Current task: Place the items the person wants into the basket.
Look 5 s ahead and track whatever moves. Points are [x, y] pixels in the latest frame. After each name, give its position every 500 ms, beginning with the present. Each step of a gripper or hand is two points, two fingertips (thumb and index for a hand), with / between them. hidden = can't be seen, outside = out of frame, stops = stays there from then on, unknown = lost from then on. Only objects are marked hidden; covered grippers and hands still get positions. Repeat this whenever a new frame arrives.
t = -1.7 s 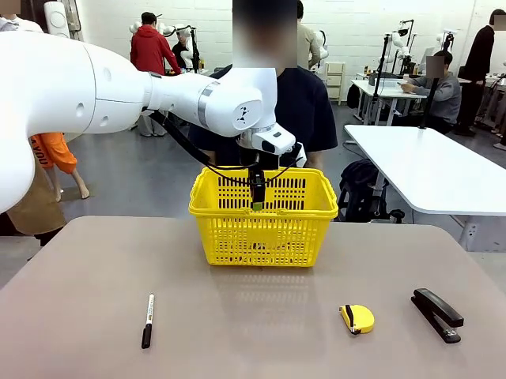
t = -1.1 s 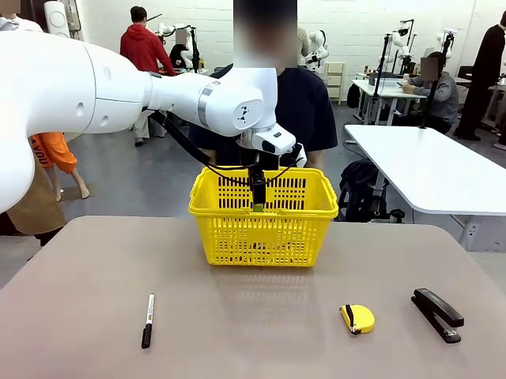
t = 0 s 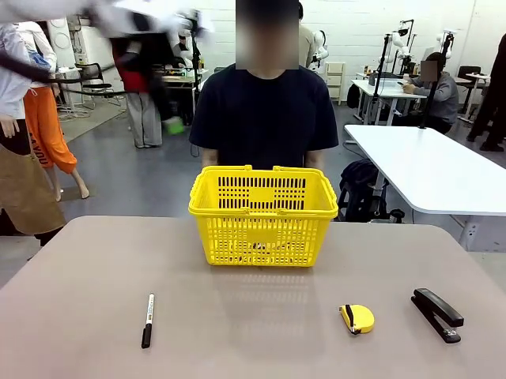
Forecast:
person's left hand (as seen in the image): outside outside outside outside outside outside outside [195, 190]/[190, 199] [167, 209]/[156, 231] [165, 235]/[153, 265] [162, 239]/[150, 269]
robot's left gripper: [174, 131]/[165, 106] [91, 162]/[82, 135] [95, 162]/[85, 135] [93, 161]/[85, 136] outside/[17, 131] outside outside outside outside outside [1, 146]/[14, 135]

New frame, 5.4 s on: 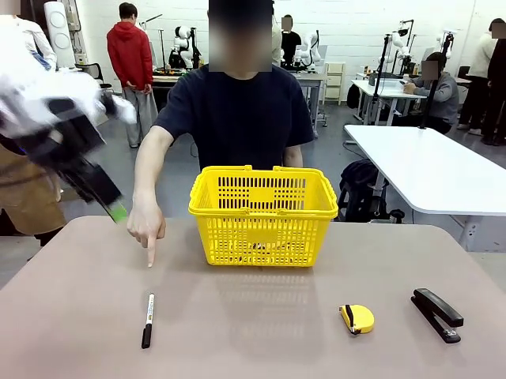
white marker with black cap: [149, 321] [149, 321] [149, 321] [149, 321] [149, 321] [149, 321] [149, 321] [149, 321] [149, 321] [147, 315] [142, 302]
person's left hand (as seen in the image): [161, 238]/[149, 267] [164, 233]/[153, 261] [171, 233]/[158, 257] [171, 234]/[158, 257] [170, 230]/[158, 254] [169, 227]/[158, 251] [171, 218]/[161, 236] [174, 208]/[164, 215] outside outside outside
robot's left gripper: [116, 213]/[92, 197] [151, 257]/[114, 248] [156, 256]/[119, 250] [154, 265]/[117, 259] [163, 311]/[120, 307] [162, 323]/[119, 322] [166, 317]/[124, 317] [157, 318]/[137, 319] [153, 318]/[146, 318] [153, 318]/[148, 318] [148, 305]/[143, 305]

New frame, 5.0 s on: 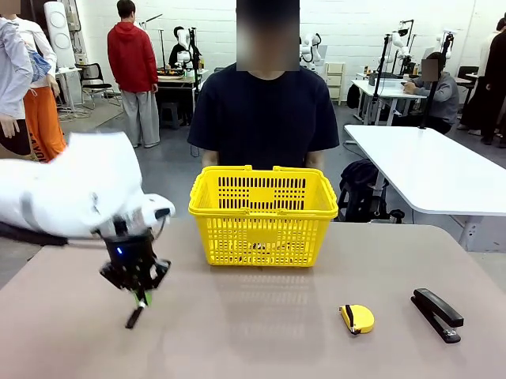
white marker with black cap: [142, 302] [110, 268] [97, 255] [130, 238] [186, 209] [241, 180] [251, 183] [249, 193] [248, 203] [251, 212] [252, 236]
robot's left gripper: [148, 305]/[143, 305] [106, 255]/[100, 255] [104, 251]/[97, 251] [111, 241]/[105, 240] [201, 176]/[197, 174] [251, 176]/[248, 174] [255, 177]/[252, 174] [250, 188]/[248, 185] [251, 204]/[249, 202] [257, 216]/[249, 203] [258, 213]/[251, 202]

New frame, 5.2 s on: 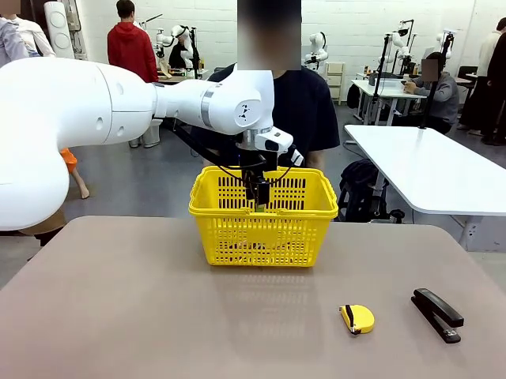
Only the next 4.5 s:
robot's left gripper: [259, 213]/[251, 199] [260, 194]/[250, 180] [183, 154]/[171, 139] [117, 210]/[107, 189] [129, 208]/[118, 188] [127, 206]/[116, 186] [90, 187]/[91, 168] outside outside outside

